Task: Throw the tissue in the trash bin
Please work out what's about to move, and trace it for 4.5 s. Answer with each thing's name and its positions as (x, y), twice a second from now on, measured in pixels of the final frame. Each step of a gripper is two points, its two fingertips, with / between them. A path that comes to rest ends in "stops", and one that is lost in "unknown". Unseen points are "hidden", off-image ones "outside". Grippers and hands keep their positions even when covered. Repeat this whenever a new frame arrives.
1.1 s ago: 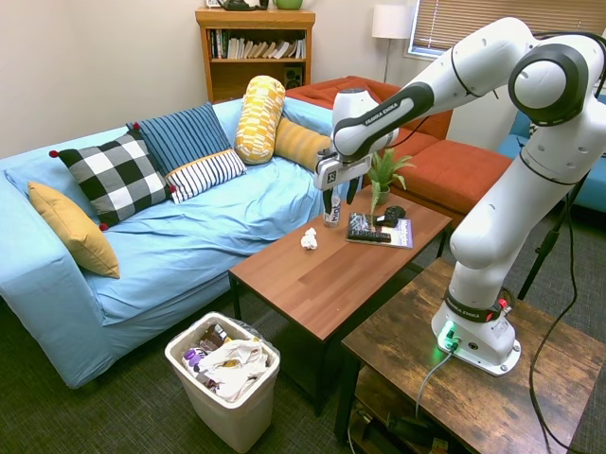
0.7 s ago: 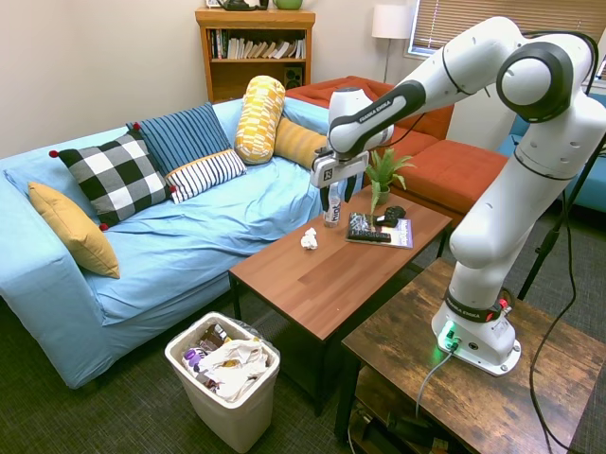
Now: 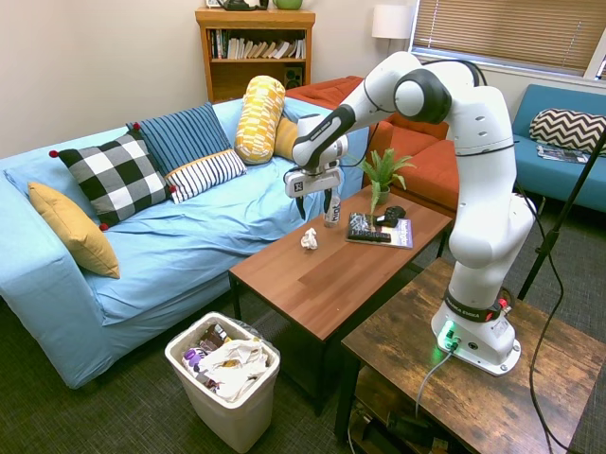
crumpled white tissue: (309, 239) (309, 239) (309, 239) (309, 239) (310, 239) (303, 236) (276, 223) (256, 255) (235, 287) (222, 308)
robot gripper: (304, 219)/(326, 213) (301, 230)/(323, 224) (300, 239)/(322, 233) (301, 241)/(320, 236) (303, 244)/(316, 241) (301, 239)/(308, 237) (276, 223)/(280, 221) (255, 256)/(259, 254) (234, 289)/(238, 286) (220, 311)/(224, 307)

